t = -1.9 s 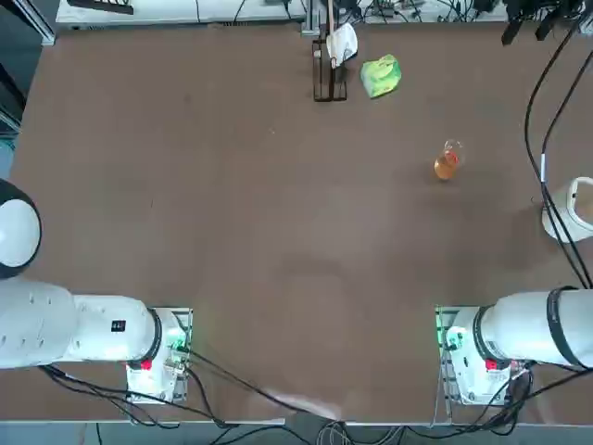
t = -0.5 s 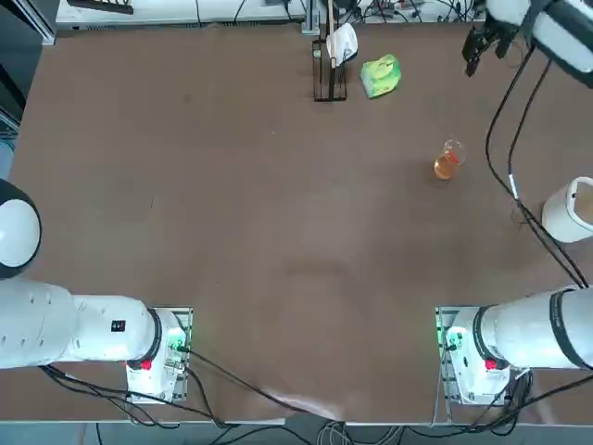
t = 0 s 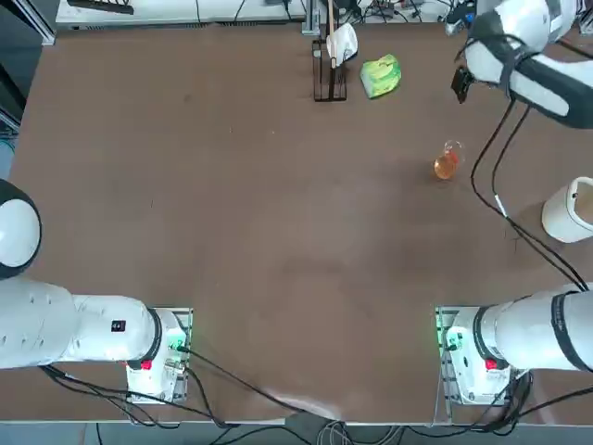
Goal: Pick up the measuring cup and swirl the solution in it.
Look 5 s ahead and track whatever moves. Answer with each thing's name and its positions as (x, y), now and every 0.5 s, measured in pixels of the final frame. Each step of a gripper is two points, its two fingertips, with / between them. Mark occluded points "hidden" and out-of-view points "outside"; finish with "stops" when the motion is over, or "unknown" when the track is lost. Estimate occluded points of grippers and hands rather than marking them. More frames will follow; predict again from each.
right gripper: (461, 102)/(487, 83) (455, 121)/(479, 101) (445, 141)/(469, 123) (443, 153)/(467, 136) (441, 164)/(464, 148) (445, 172)/(467, 156) (448, 170)/(469, 156) (448, 172)/(467, 159) (450, 170)/(464, 161) (453, 168)/(461, 163) (455, 167)/(459, 164)

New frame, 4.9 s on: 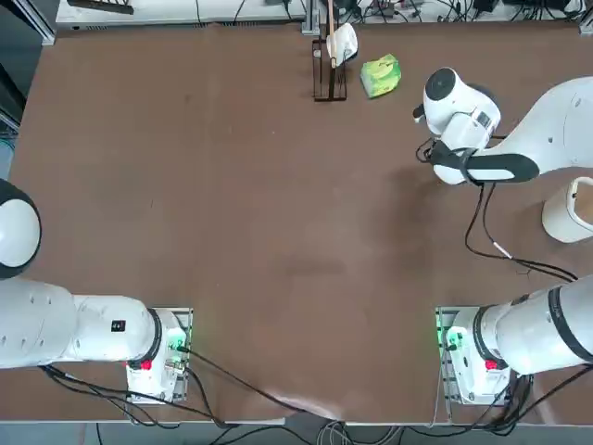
right gripper: (455, 167)/(459, 164) (455, 167)/(459, 164) (455, 166)/(459, 163) (455, 165)/(459, 162) (456, 161)/(460, 158) (456, 157)/(460, 154) (457, 153)/(460, 150) (457, 146)/(461, 144) (451, 146)/(456, 144) (449, 152)/(454, 149) (457, 154)/(460, 152)

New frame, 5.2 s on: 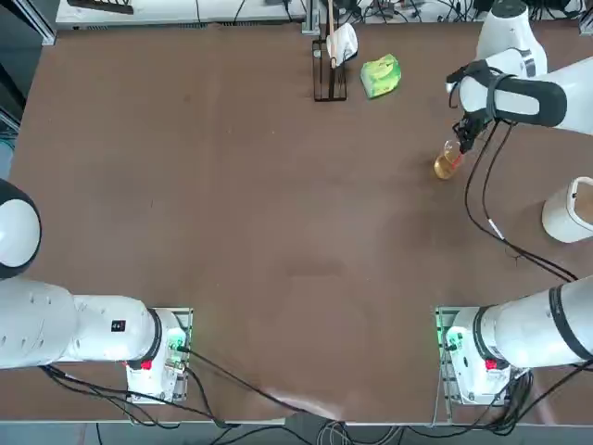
red stirring spoon: (458, 159) (459, 152) (454, 149) (446, 152) (449, 159) (458, 157) (456, 151) (451, 146) (446, 151) (444, 156) (448, 157)
right gripper: (462, 153)/(466, 151) (464, 144)/(468, 142) (456, 142)/(460, 140) (449, 146)/(453, 143) (453, 152)/(457, 150) (461, 150)/(464, 148) (460, 145)/(463, 142) (456, 139)/(460, 136) (449, 142)/(453, 140) (448, 147)/(452, 146) (453, 150)/(456, 148)

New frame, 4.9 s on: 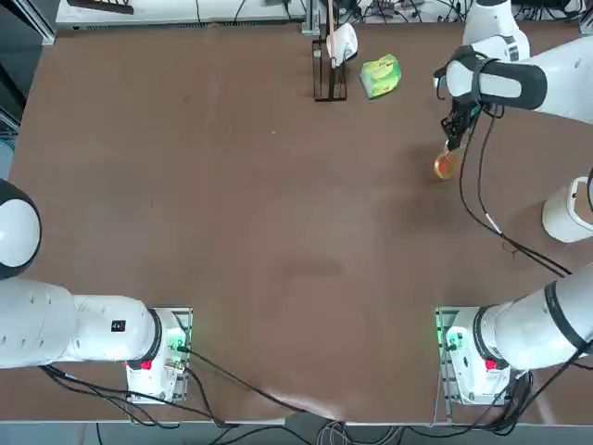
red stirring spoon: (446, 158) (457, 156) (456, 151) (450, 148) (445, 150) (446, 157) stops
right gripper: (450, 150)/(454, 148) (460, 149)/(463, 147) (461, 142)/(464, 140) (452, 140)/(456, 138) (447, 142)/(451, 140) (444, 145)/(456, 140) (442, 134)/(464, 124) (440, 114)/(464, 103) (448, 87)/(476, 78) (467, 65)/(500, 59) (482, 56)/(515, 54)

